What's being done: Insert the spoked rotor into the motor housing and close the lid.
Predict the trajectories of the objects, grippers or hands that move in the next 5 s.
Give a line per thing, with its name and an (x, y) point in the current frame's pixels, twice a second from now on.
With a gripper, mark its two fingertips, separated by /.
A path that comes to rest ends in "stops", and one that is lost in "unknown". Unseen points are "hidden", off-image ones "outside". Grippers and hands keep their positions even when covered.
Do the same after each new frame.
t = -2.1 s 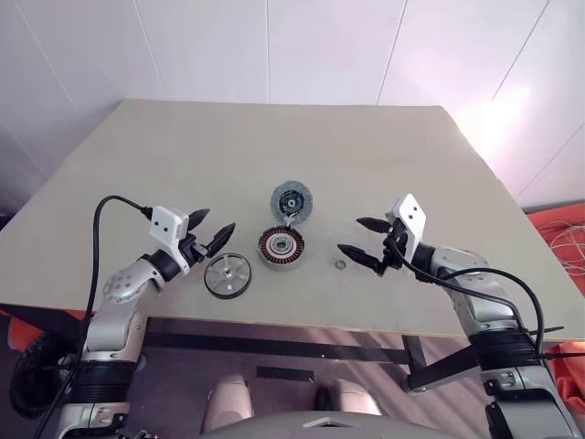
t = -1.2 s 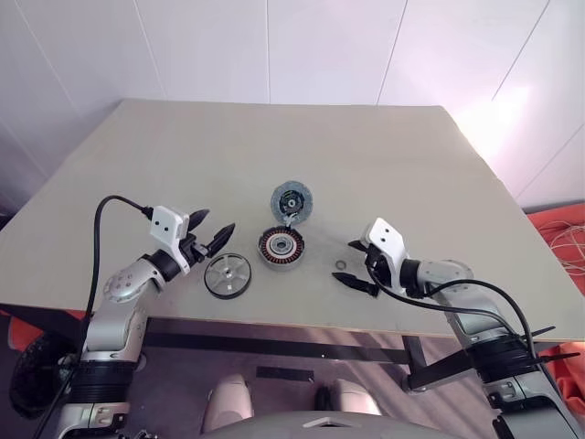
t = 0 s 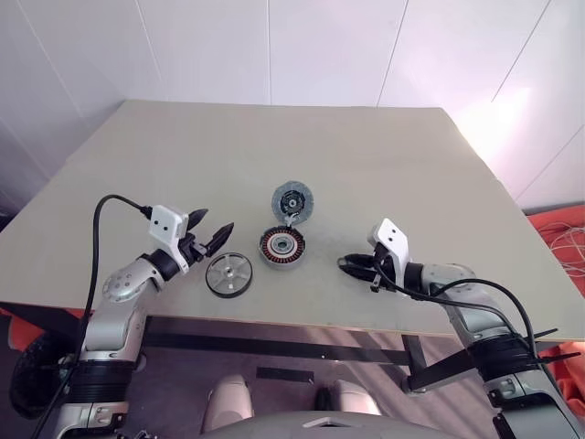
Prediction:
small metal ring: (342, 262) (321, 222) (281, 242) stops
left gripper: (208, 209)/(234, 222) (207, 209)/(232, 221) (206, 208)/(231, 220) (205, 206)/(231, 219) (205, 205)/(231, 218) (205, 204)/(231, 218) (204, 203)/(230, 217) (203, 204)/(230, 218) (201, 207)/(229, 220) (200, 209)/(227, 222) (181, 223)/(208, 232)
right gripper: (343, 259)/(338, 265) (323, 218)/(317, 227) (284, 233)/(280, 241) (280, 235)/(276, 244) (280, 237)/(276, 245) (281, 237)/(276, 247) (284, 232)/(276, 251) (282, 232)/(277, 244) (281, 236)/(277, 244) (281, 236)/(278, 241) (288, 225)/(287, 228)

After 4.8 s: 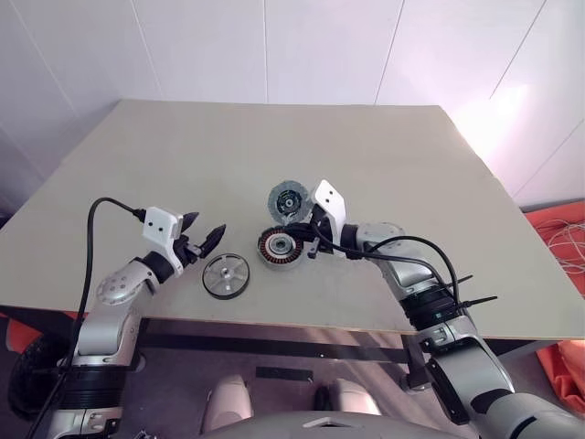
spoked rotor: (228, 275) (228, 275) (228, 275) (228, 275) (228, 275) (229, 274) (233, 272) (231, 258) (235, 229) (268, 223) (279, 233)
left gripper: (199, 212)/(226, 224) (154, 240)/(182, 243) (170, 273)/(193, 275) (189, 273)/(206, 273) (209, 273)/(219, 271) (224, 275)/(229, 273) (225, 275)/(230, 272) (223, 262)/(228, 259) (227, 234)/(230, 230) (260, 228)/(263, 222) (270, 235)/(274, 231)
right gripper: (284, 227)/(282, 230) (294, 222)/(293, 225) (295, 222)/(293, 225) (296, 223)/(294, 225) (297, 223)/(295, 226) (298, 223)/(296, 226) (299, 222)/(297, 225) (318, 221)/(317, 224) (330, 240)/(329, 243) (333, 249)/(332, 252) (335, 247)/(334, 250)

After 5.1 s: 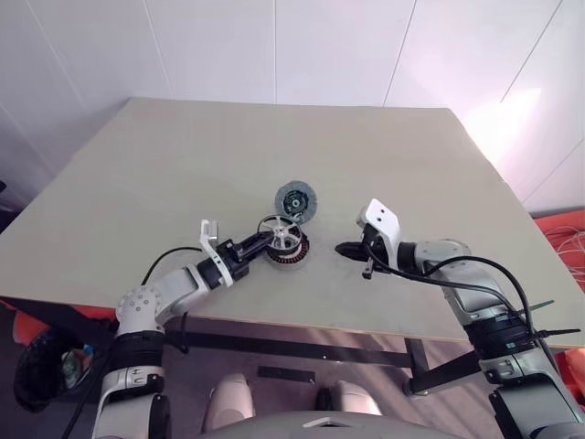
spoked rotor: (280, 235) (286, 240) (288, 242) (286, 245) (286, 245) (285, 245) (283, 245) stops
left gripper: (271, 237)/(274, 233) (276, 241)/(280, 237) (276, 235)/(280, 225) (254, 230)/(258, 219) (250, 232)/(256, 226) (246, 231)/(257, 231) (238, 229)/(253, 232) (230, 226)/(247, 230) (233, 219)/(250, 228) (243, 219)/(260, 229) (241, 223)/(259, 234)
right gripper: (335, 247)/(335, 250) (335, 245)/(334, 248) (334, 241)/(333, 243) (326, 234)/(325, 236) (285, 232)/(283, 235) (276, 230)/(274, 233) (283, 220)/(281, 223) (285, 230)/(283, 232) (304, 213)/(303, 229) (289, 240)/(306, 271) (282, 261)/(303, 291)

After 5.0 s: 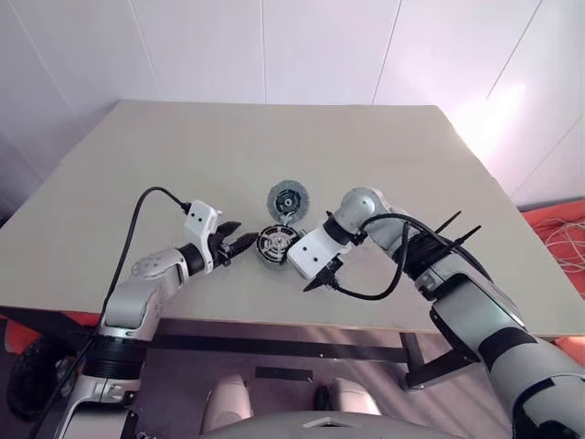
spoked rotor: (279, 244) (281, 241) (281, 241) (281, 239) (281, 238) (284, 236) (316, 228) (335, 228) (316, 229) (307, 237) (299, 246)
round motor housing: (279, 247) (281, 244) (281, 243) (281, 242) (281, 241) (284, 239) (314, 233) (333, 234) (314, 235) (305, 241) (299, 249)
round grey motor lid: (288, 201) (289, 198) (287, 198) (285, 198) (286, 197) (294, 196) (327, 193) (357, 202) (362, 222) (354, 237) (346, 238)
right gripper: (282, 261)/(303, 291) (287, 243)/(304, 272) (289, 242)/(309, 270) (290, 241)/(314, 267) (292, 238)/(313, 261) (292, 232)/(309, 257) (321, 227)/(336, 250) (338, 227)/(346, 250) (318, 229)/(318, 252) (309, 236)/(302, 255) (297, 246)/(289, 266)

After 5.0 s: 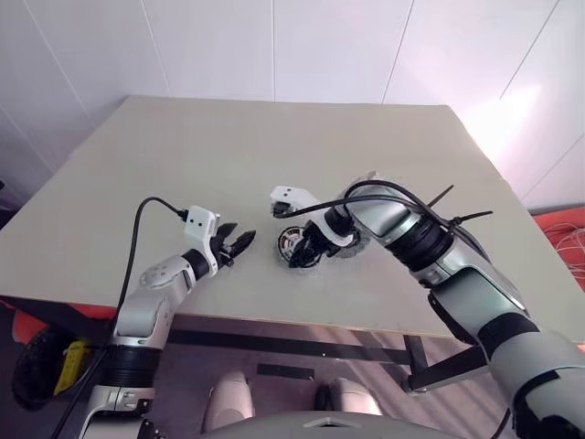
round grey motor lid: (346, 238) (343, 230) (340, 227) (336, 226) (319, 228) (322, 227) (316, 228) (303, 235) (300, 241) (297, 248) (296, 249)
left gripper: (238, 223)/(256, 230) (238, 222)/(257, 230) (242, 223)/(260, 230) (248, 226)/(264, 235) (246, 228)/(262, 238) (240, 227)/(257, 237) (239, 226)/(256, 236) (232, 223)/(249, 232) (228, 220)/(245, 229) (225, 217)/(242, 225) (232, 212)/(250, 220)
right gripper: (297, 246)/(289, 266) (284, 189)/(271, 213) (322, 168)/(312, 187) (369, 209)/(367, 211) (319, 213)/(317, 216) (331, 221)/(329, 225) (330, 214)/(329, 217) (308, 226)/(306, 229) (301, 229)/(299, 232) (293, 233)/(291, 234) (304, 219)/(303, 222)

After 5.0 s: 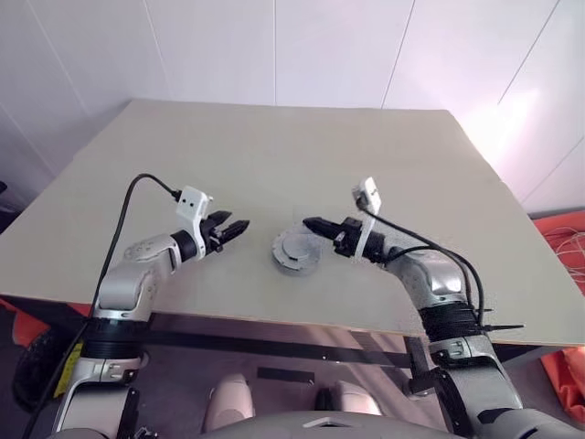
right gripper: (304, 219)/(303, 222) (316, 212)/(305, 231) (303, 222)/(290, 256) (293, 225)/(282, 256) (292, 228)/(281, 258) (293, 228)/(282, 253) (294, 228)/(283, 252) (293, 228)/(282, 253) (293, 228)/(283, 255) (296, 231)/(287, 258) (298, 234)/(291, 261)

